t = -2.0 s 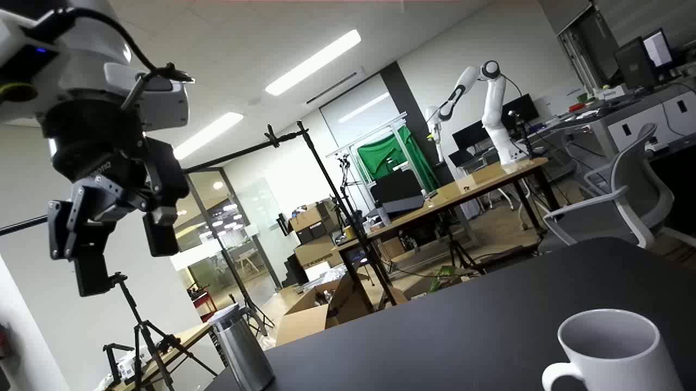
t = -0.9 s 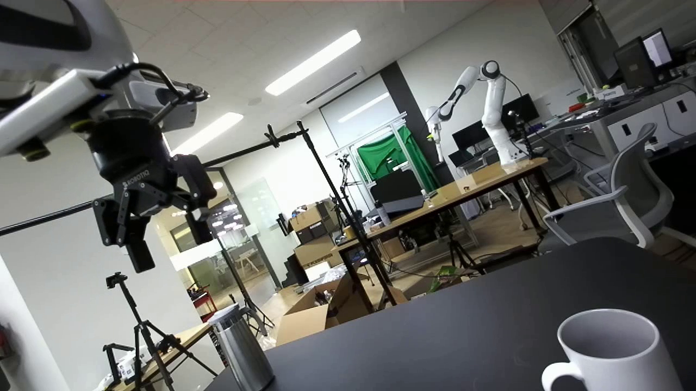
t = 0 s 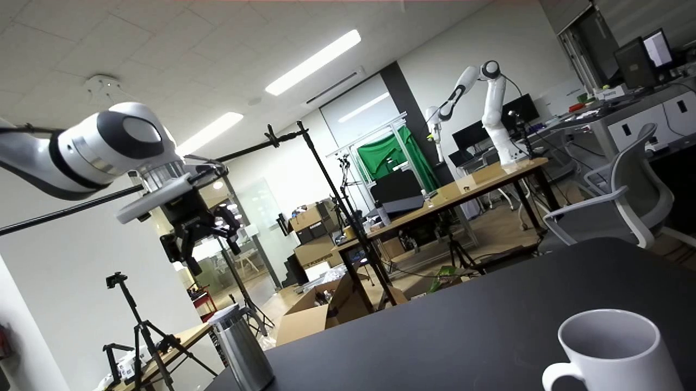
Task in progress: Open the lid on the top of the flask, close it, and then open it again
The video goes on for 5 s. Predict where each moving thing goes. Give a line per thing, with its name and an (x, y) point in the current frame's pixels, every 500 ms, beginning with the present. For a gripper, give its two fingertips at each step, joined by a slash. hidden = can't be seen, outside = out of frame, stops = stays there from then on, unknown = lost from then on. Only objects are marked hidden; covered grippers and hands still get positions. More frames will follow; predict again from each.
gripper: (237, 255)/(201, 274) (243, 256)/(208, 276) (239, 260)/(207, 277) (229, 277)/(199, 294) (232, 289)/(206, 306) (228, 296)/(216, 304) (218, 305)/(218, 305) (216, 311)/(216, 311) stops

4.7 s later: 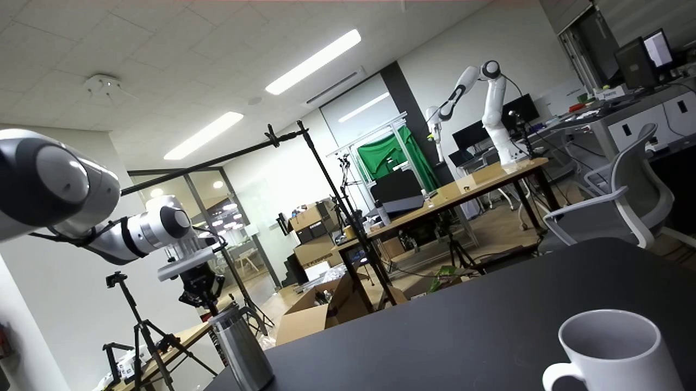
gripper: (216, 315)/(216, 315) (217, 313)/(216, 314) (226, 303)/(225, 303) (234, 298)/(234, 298) (237, 302)/(236, 302) (237, 302)/(236, 302) (237, 304)/(237, 304) (233, 303)/(233, 304) (217, 303)/(217, 303) (208, 312)/(207, 312) (213, 310)/(212, 310)

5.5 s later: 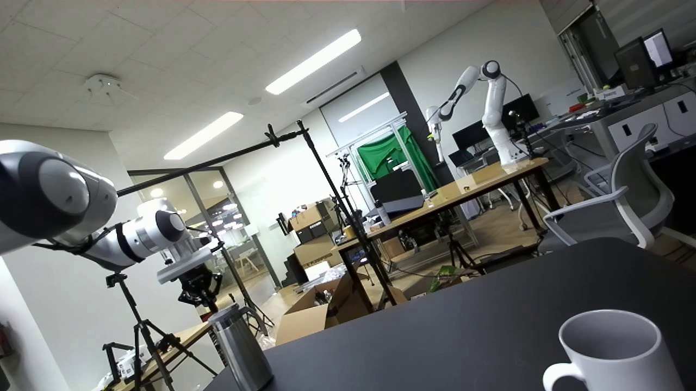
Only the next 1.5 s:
gripper: (216, 311)/(216, 311) (216, 313)/(216, 313) (217, 310)/(217, 311) (225, 282)/(211, 290)

